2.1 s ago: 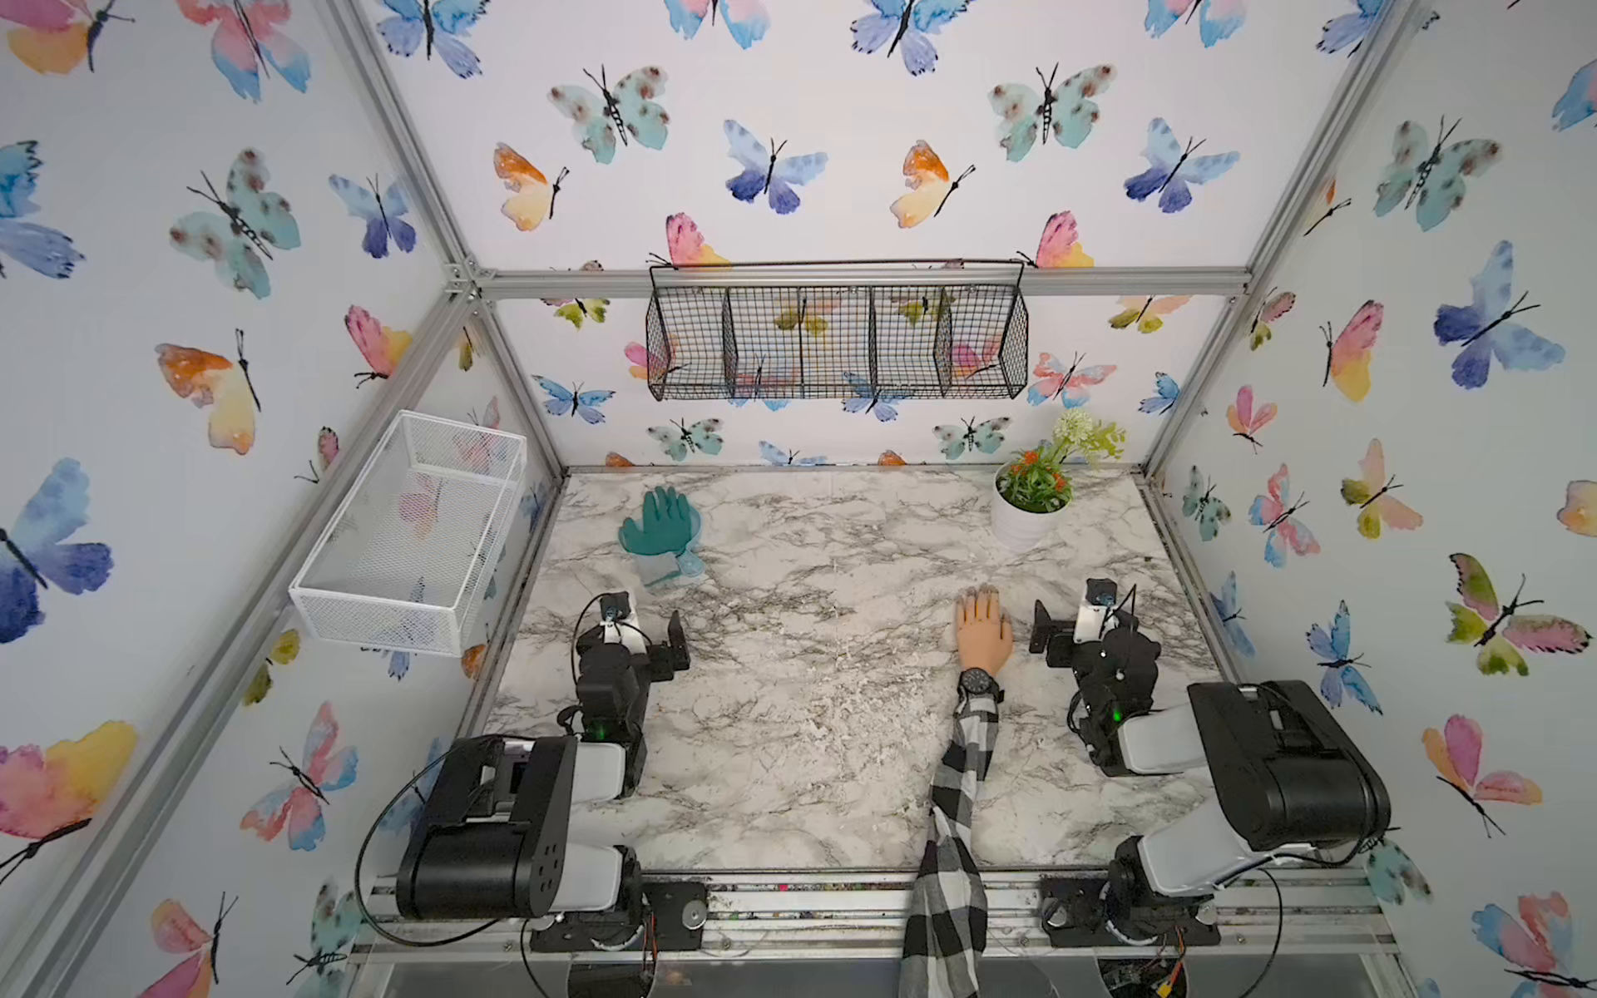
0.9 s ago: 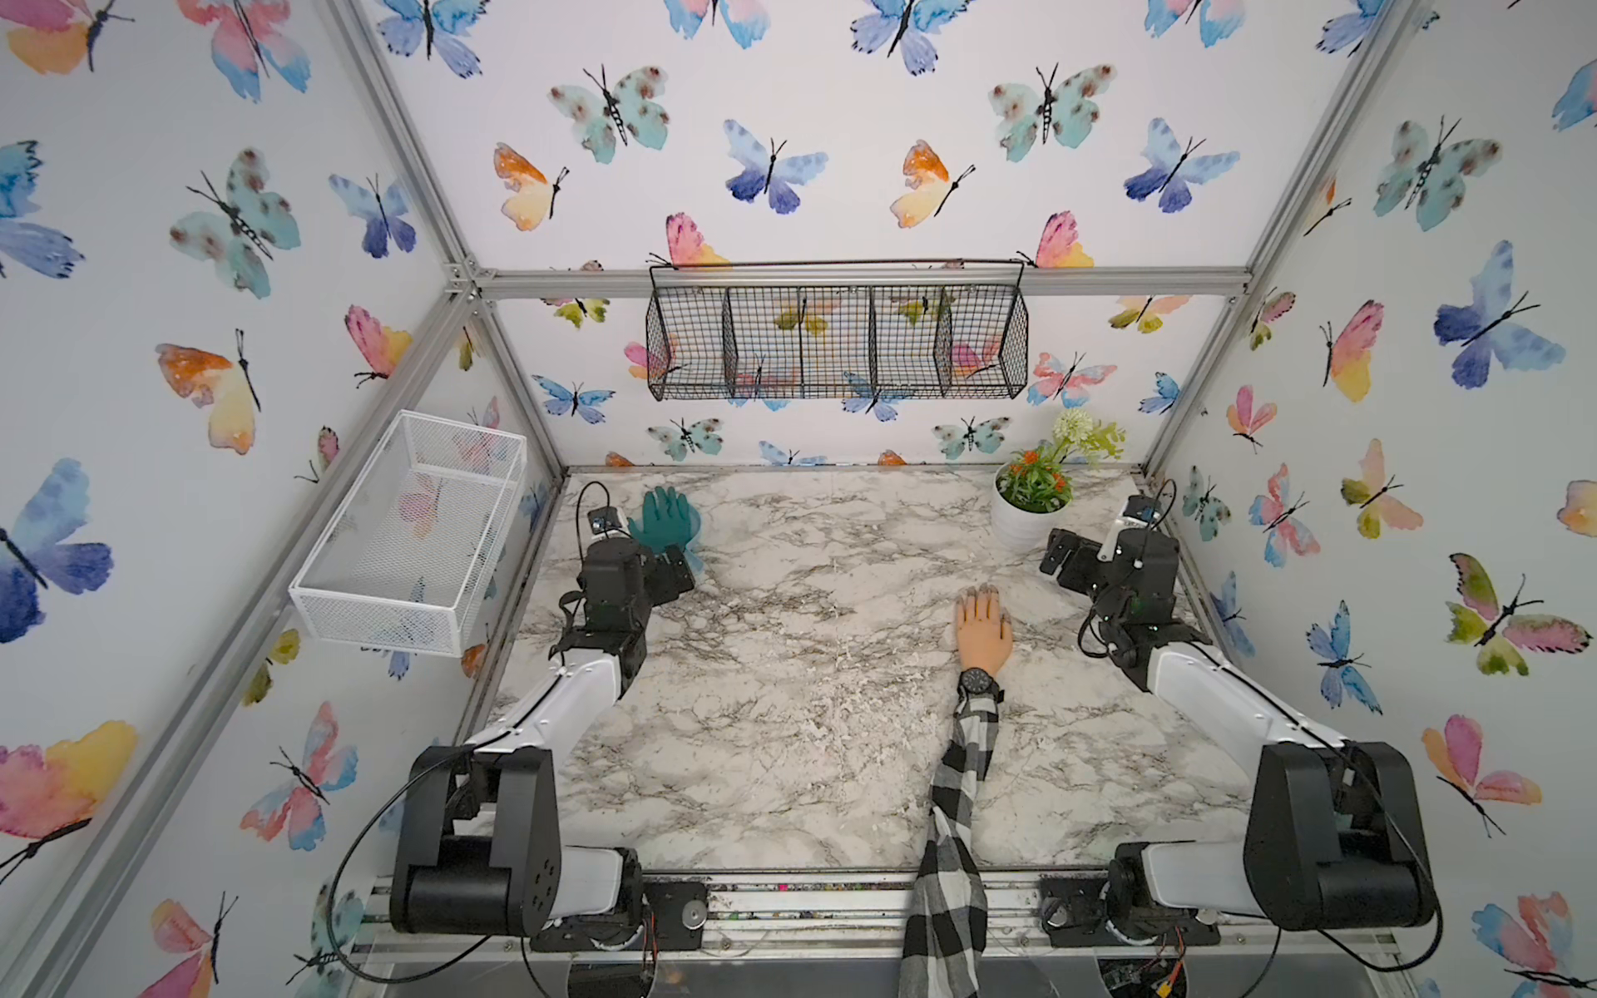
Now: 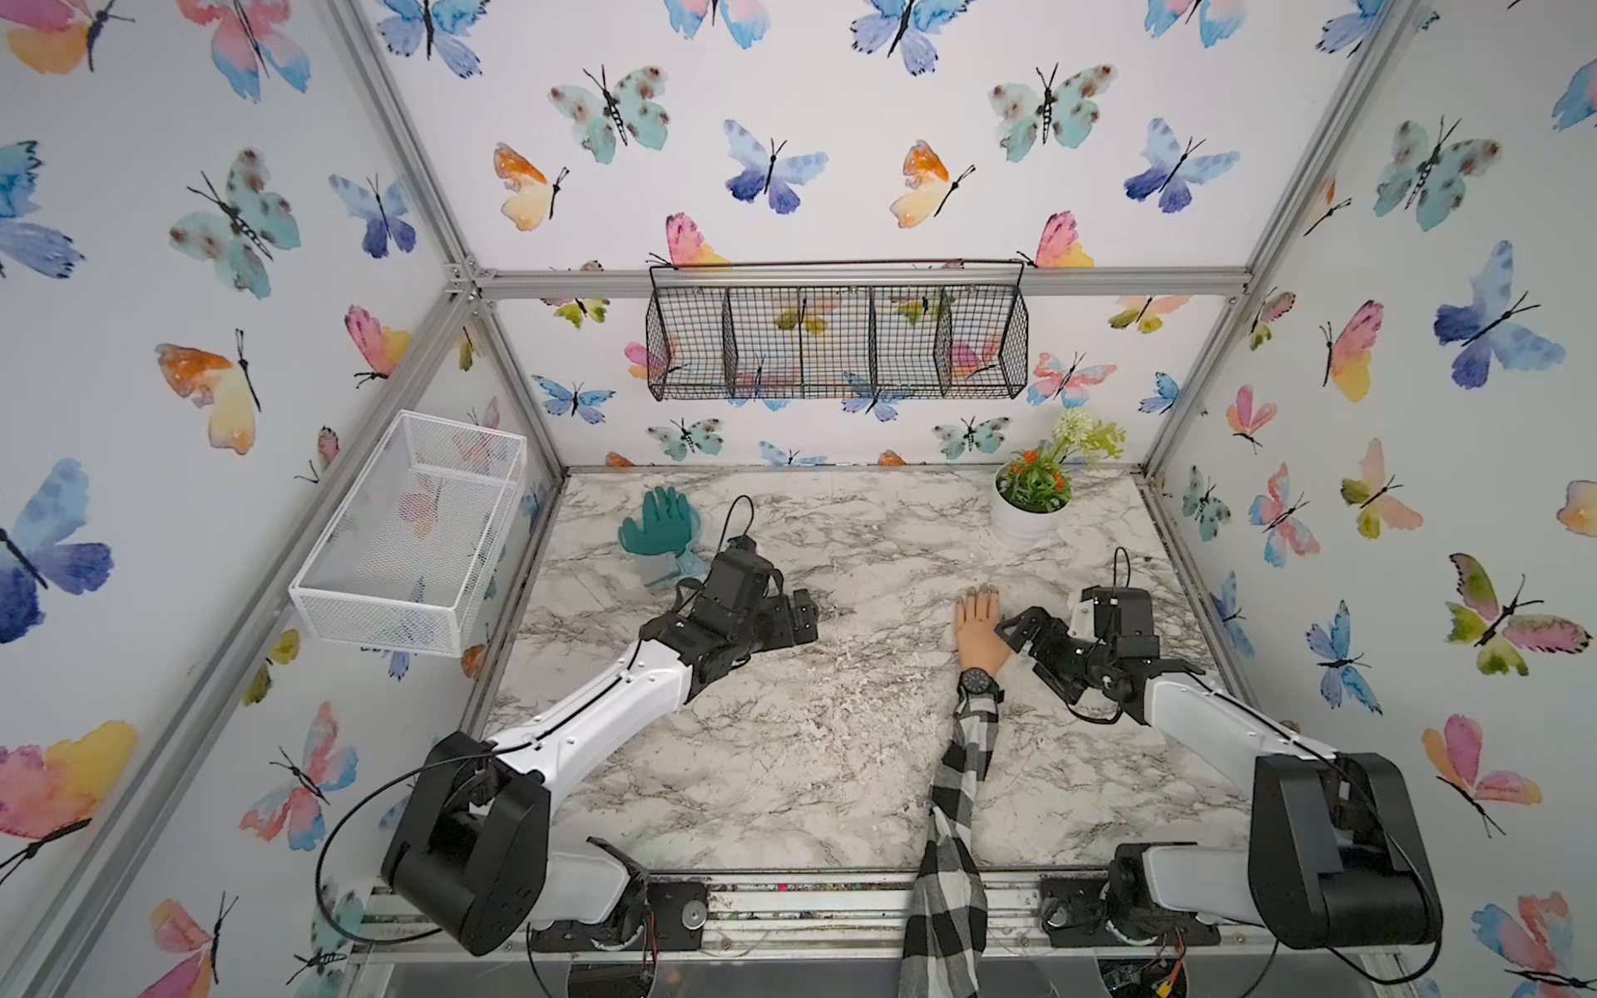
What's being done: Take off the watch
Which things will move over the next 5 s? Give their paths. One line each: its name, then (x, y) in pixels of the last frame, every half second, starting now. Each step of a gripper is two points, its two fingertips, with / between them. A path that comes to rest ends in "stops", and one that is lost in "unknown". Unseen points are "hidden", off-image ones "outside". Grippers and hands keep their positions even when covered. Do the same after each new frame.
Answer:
black wristwatch: (978, 684) (978, 684) (978, 684) (978, 684) hidden hidden hidden hidden hidden hidden (942, 677)
mannequin arm with plaid sleeve: (956, 798) (956, 798) (956, 798) (956, 798) (953, 798) (947, 799) (940, 800) (933, 801) (933, 801) (925, 800) (912, 798)
robot's left gripper: (754, 621)/(814, 610) (834, 654)/(895, 656) (915, 674)/(978, 687) (937, 696)/(1002, 710) (934, 710)/(993, 725) (950, 713)/(984, 722) (951, 716)/(984, 725) (946, 721)/(979, 730) (947, 721)/(983, 732) (930, 686)/(981, 696) (810, 629)/(858, 620)
robot's right gripper: (998, 626)/(1034, 663) (989, 629)/(1022, 667) (989, 633)/(1022, 671) (994, 626)/(1027, 667) (995, 622)/(1027, 663) (983, 630)/(1010, 670) (973, 627)/(993, 664) (971, 623)/(986, 658) (973, 638)/(980, 659) (981, 641)/(988, 656) (947, 628)/(960, 641)

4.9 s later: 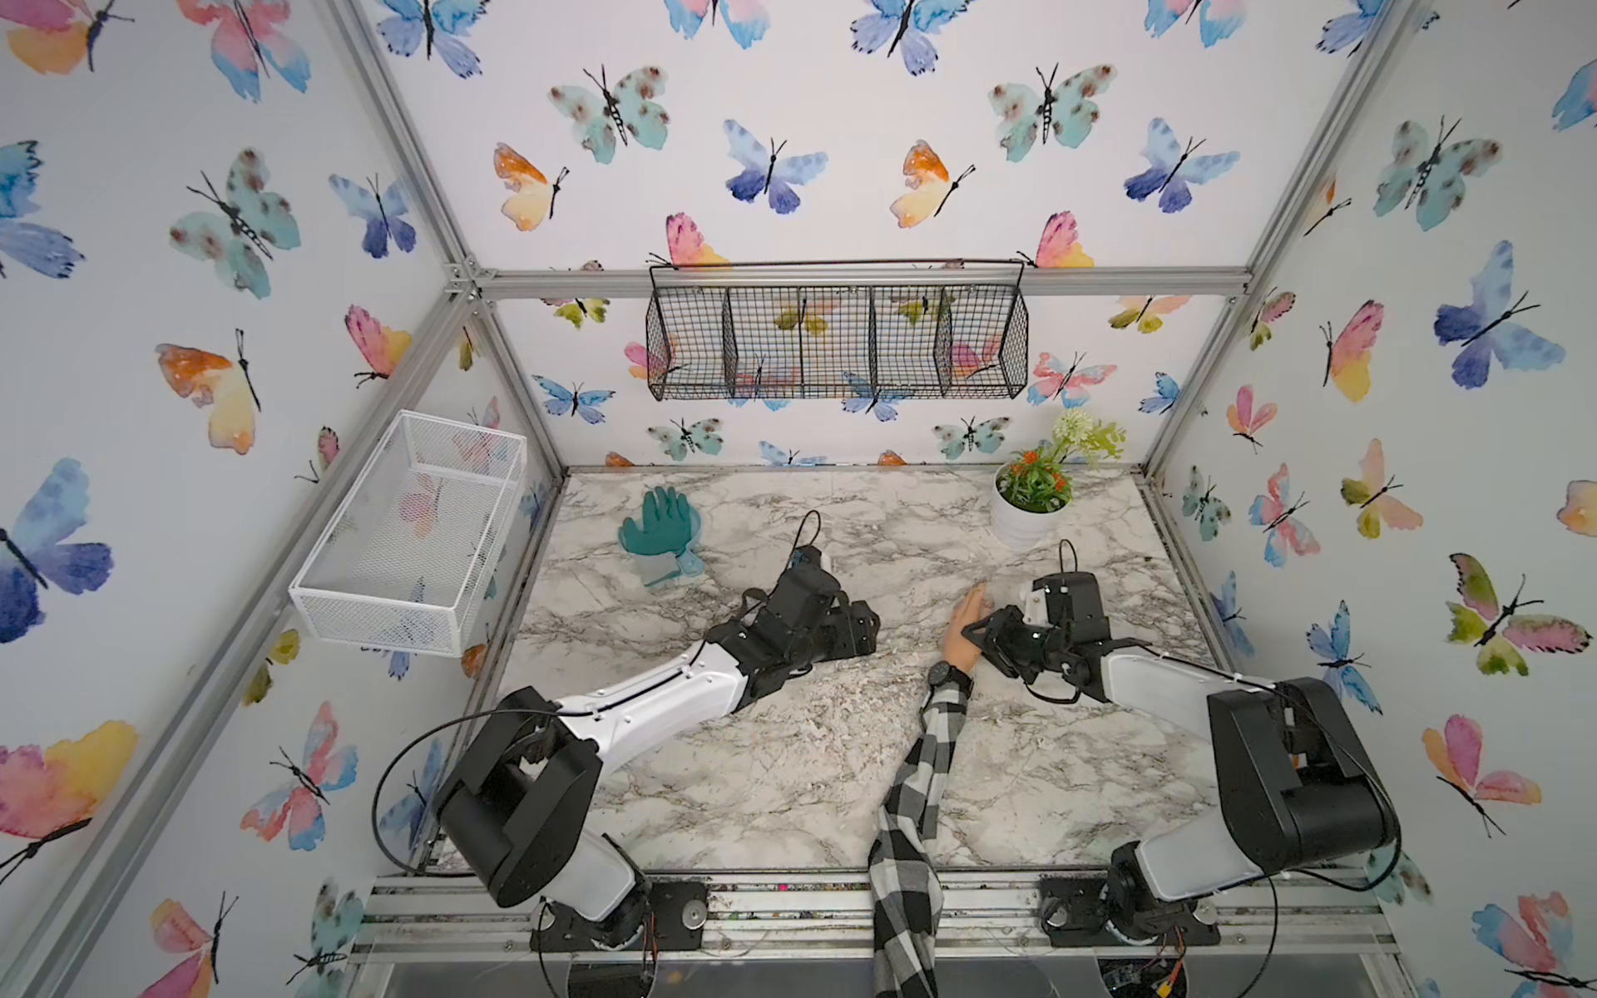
black wristwatch: (951, 679) (908, 671) (848, 664) stops
mannequin arm with plaid sleeve: (918, 798) (888, 798) (846, 793) stops
robot's left gripper: (830, 629)/(878, 622) (777, 640)/(824, 627) (733, 637)/(777, 616) (733, 643)/(776, 622) (761, 659)/(804, 639) (782, 640)/(819, 618) (793, 634)/(829, 615) (790, 638)/(828, 622) stops
robot's right gripper: (961, 629)/(972, 642) (892, 624)/(921, 640) (836, 619)/(878, 634) (824, 623)/(866, 636) (835, 628)/(878, 631) (836, 651)/(872, 650) (829, 656)/(866, 653) stops

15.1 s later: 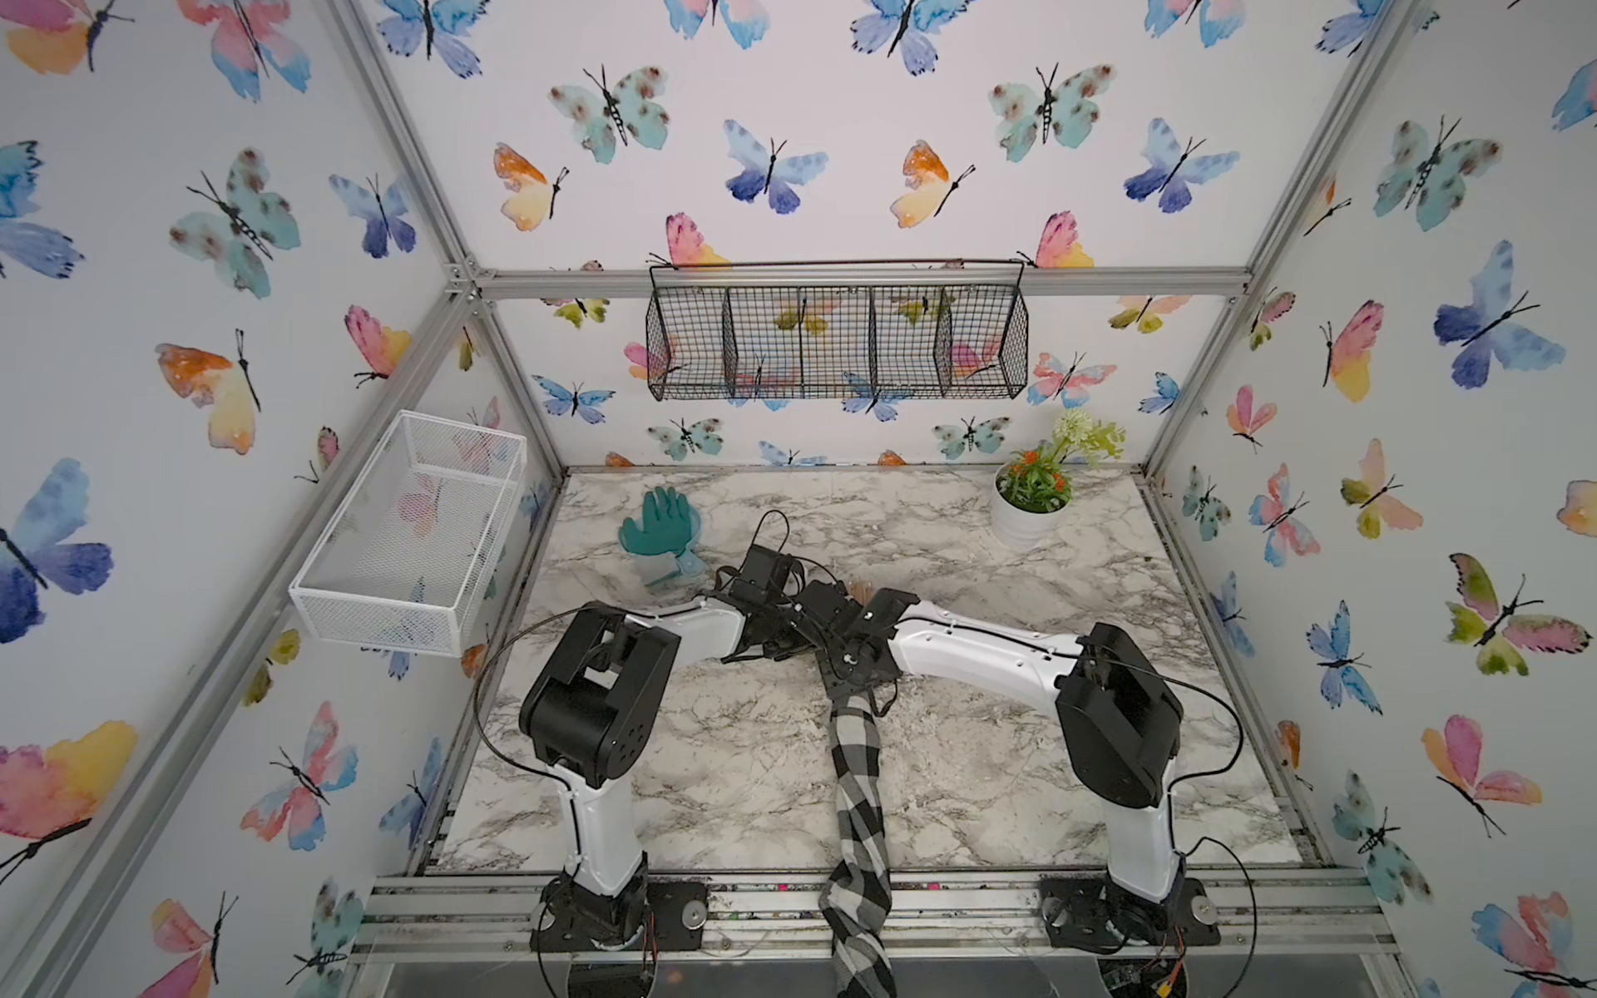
robot's left gripper: (812, 644)/(845, 633) (813, 645)/(846, 634) (808, 655)/(841, 644) (814, 683)/(850, 675) (812, 684)/(849, 676) (823, 690)/(860, 683) (816, 688)/(852, 679) stops

